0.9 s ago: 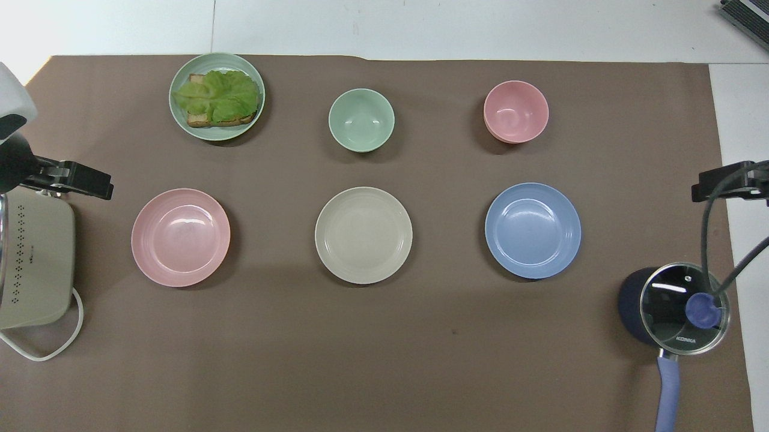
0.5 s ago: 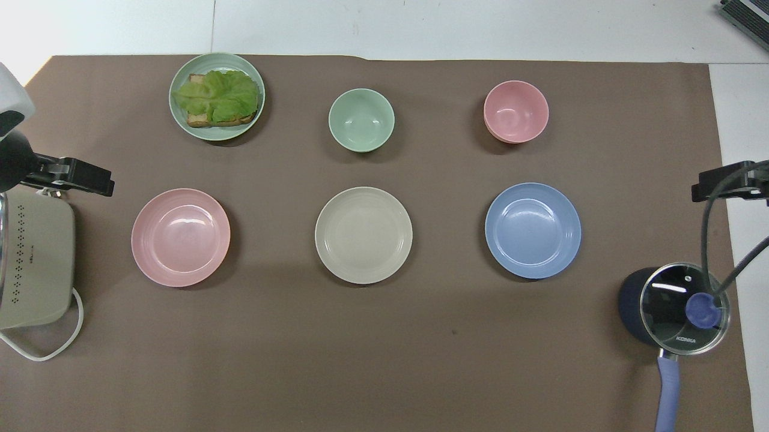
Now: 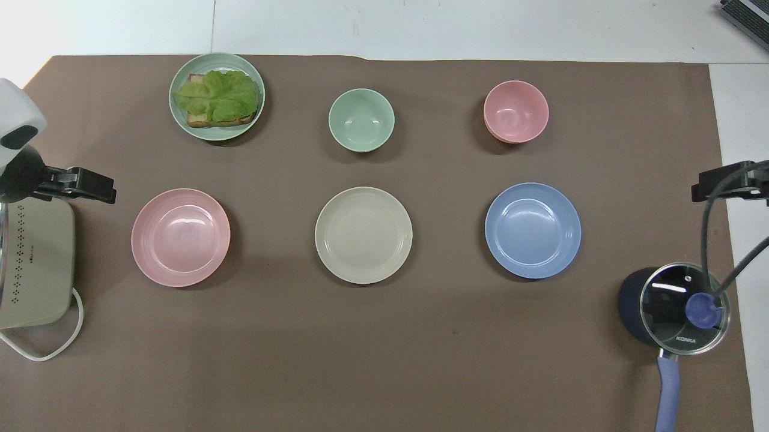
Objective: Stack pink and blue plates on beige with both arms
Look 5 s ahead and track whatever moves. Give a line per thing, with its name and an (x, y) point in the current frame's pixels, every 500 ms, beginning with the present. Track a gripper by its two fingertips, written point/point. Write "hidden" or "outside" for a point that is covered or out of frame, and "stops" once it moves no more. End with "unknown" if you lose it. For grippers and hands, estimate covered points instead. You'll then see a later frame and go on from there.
pink plate: (180, 238) (180, 238) (180, 238) (180, 238) (183, 241) (194, 241) (286, 233) (351, 234) (363, 235) stops
blue plate: (532, 230) (532, 230) (532, 230) (532, 230) (532, 230) (532, 230) (532, 230) (532, 230) (532, 230) (527, 225) (519, 216)
robot's left gripper: (104, 193)/(43, 191) (148, 213)/(100, 214) (155, 225)/(110, 229) (151, 243)/(108, 252) (140, 250)/(129, 252) (123, 254)/(120, 254) (232, 242)/(229, 243) (303, 246)/(301, 247) (314, 240)/(284, 250) (234, 204)/(190, 216) (161, 188)/(110, 191)
robot's right gripper: (768, 198)/(699, 194) (768, 198)/(699, 194) outside/(700, 192) (745, 192)/(679, 188) (672, 196)/(619, 194) (650, 201)/(601, 199) (625, 211)/(580, 209) (603, 220)/(564, 219) (580, 225)/(571, 225) (575, 223)/(574, 223) (568, 213)/(566, 213)

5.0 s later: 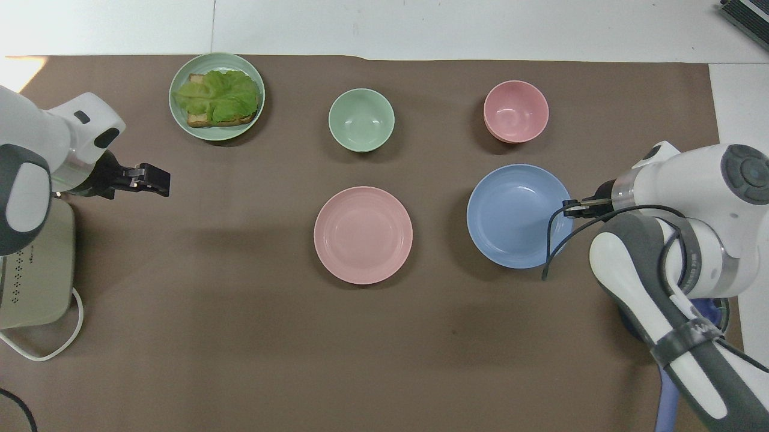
blue plate: (519, 216) (440, 224) (387, 232) (375, 233) (367, 232) stops
robot's left gripper: (161, 188)/(110, 191) (112, 183)/(47, 180) (91, 190)/(23, 190) (85, 190)/(17, 190) stops
robot's right gripper: (568, 213)/(566, 213) (487, 222)/(486, 223) (441, 228)/(440, 228) (425, 237)/(424, 237) (412, 232)/(411, 232) (423, 229)/(401, 229) (434, 217)/(392, 216) (485, 177)/(440, 172) (580, 166)/(530, 162) (669, 188)/(610, 185) (716, 201)/(647, 200)

